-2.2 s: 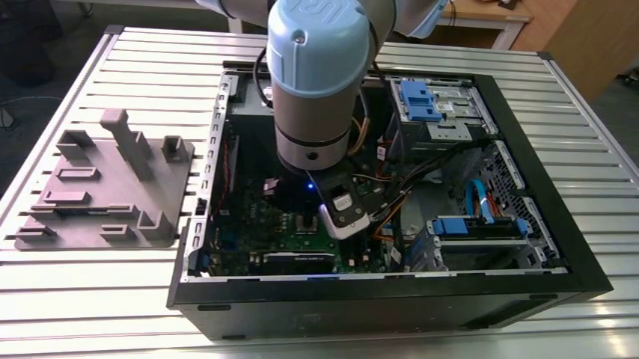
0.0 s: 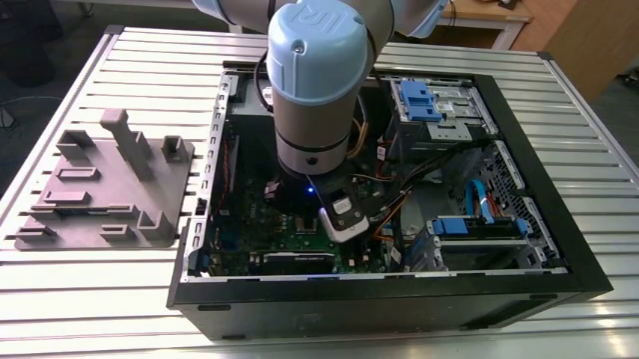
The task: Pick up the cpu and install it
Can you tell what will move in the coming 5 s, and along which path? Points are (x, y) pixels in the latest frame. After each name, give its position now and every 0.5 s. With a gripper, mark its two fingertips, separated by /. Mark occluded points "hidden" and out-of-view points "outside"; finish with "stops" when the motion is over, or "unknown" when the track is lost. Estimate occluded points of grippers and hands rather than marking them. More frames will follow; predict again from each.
gripper: (313, 227)/(313, 227) (314, 227)/(313, 227) (314, 226)/(314, 226) (314, 225)/(314, 225) (314, 222)/(314, 222) (314, 218)/(314, 218) (315, 213)/(315, 213) (315, 212)/(315, 212) (315, 212)/(315, 212) (315, 212)/(315, 212) (320, 212)/(320, 212)

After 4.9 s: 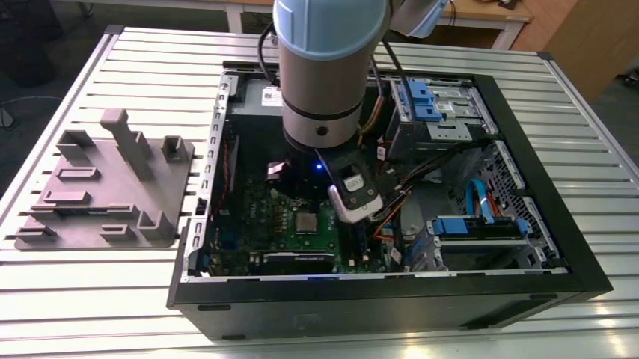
gripper: (319, 212)/(319, 212) (326, 212)/(326, 212) (332, 211)/(332, 211) (332, 210)/(332, 210) (332, 211)/(332, 211) (332, 211)/(332, 211) (332, 210)/(332, 210) (334, 206)/(334, 206) (336, 203)/(336, 203) (340, 201)/(340, 201) (340, 195)/(340, 195)

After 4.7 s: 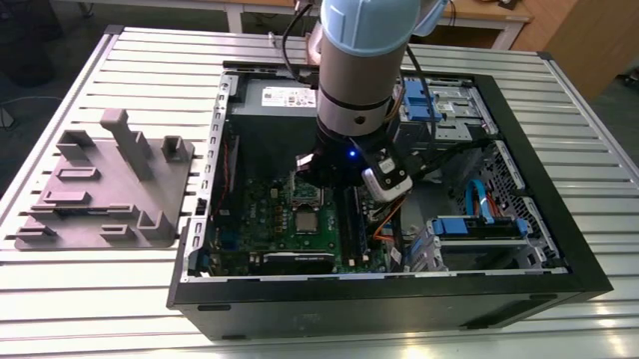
gripper: (340, 199)/(340, 199) (340, 194)/(340, 194) (339, 194)/(339, 194) (339, 193)/(339, 193) (339, 189)/(338, 189) (338, 189)/(338, 189) (338, 189)/(338, 189) (338, 188)/(338, 188) (339, 185)/(339, 185) stops

